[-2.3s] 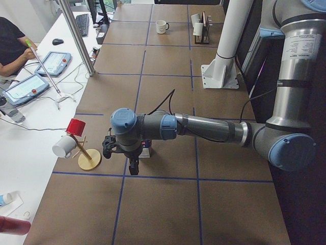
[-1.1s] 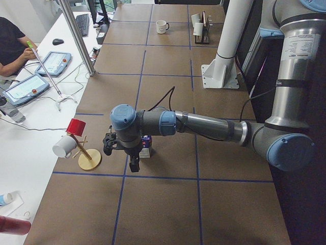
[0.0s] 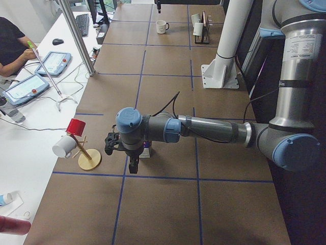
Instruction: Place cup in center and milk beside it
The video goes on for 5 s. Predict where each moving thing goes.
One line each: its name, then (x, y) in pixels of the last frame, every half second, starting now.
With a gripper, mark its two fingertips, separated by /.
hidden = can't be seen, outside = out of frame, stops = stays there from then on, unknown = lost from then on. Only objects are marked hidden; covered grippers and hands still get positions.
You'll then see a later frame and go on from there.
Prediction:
white mug with dark handle: (162, 27) (162, 27) (161, 28) (158, 31) (154, 35) (152, 46) (150, 56) (148, 67) stops
left gripper: (133, 173)/(134, 169) (133, 172)/(134, 168) (132, 171)/(133, 167) (132, 171)/(133, 167) (132, 171)/(133, 167) (132, 171)/(133, 167) (132, 171)/(133, 167) (132, 171)/(133, 167) (132, 162)/(133, 158) (131, 148)/(132, 144) (132, 143)/(133, 139)
right gripper: (159, 13)/(160, 12) (160, 20)/(161, 18) (160, 25)/(161, 23) (157, 28)/(157, 26) (154, 31)/(154, 29) (152, 42)/(153, 40) (150, 52)/(151, 50) (148, 62)/(149, 60) (147, 55)/(151, 53) (148, 43)/(152, 40) (148, 38)/(153, 36)

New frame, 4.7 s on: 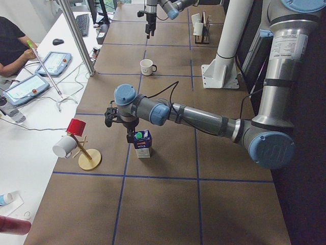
blue and white milk carton: (143, 144) (143, 144) (143, 144) (143, 143) (136, 116) (135, 94) (142, 81) (147, 71) stops
left gripper: (130, 143)/(131, 139) (133, 143)/(133, 139) (135, 144)/(136, 140) (139, 142)/(139, 138) (132, 112)/(133, 109) (131, 87)/(133, 85) (139, 73)/(140, 71) (145, 62)/(146, 60) (145, 62)/(146, 60) (143, 65)/(143, 63) (131, 80)/(129, 78)
right gripper: (148, 39)/(153, 36) (148, 38)/(153, 35) (149, 37)/(153, 35) (149, 38)/(153, 35) (149, 36)/(154, 34) (150, 35)/(155, 33) (151, 34)/(155, 32) (151, 34)/(155, 31) (151, 33)/(155, 31) (151, 31)/(155, 29) (152, 24)/(155, 21)

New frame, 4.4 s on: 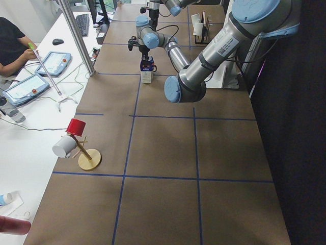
left gripper: (145, 61)/(146, 59) (134, 77)/(132, 75) (122, 93)/(119, 90) (110, 108)/(105, 106) (111, 126)/(106, 123) (113, 143)/(108, 141) (115, 160)/(110, 159) (117, 169)/(113, 167) (118, 175)/(116, 172) (120, 181)/(119, 177) (121, 183)/(121, 179)
right gripper: (151, 33)/(155, 31) (152, 25)/(155, 23) (152, 17)/(154, 16) (153, 10)/(154, 8) outside outside outside outside outside outside outside

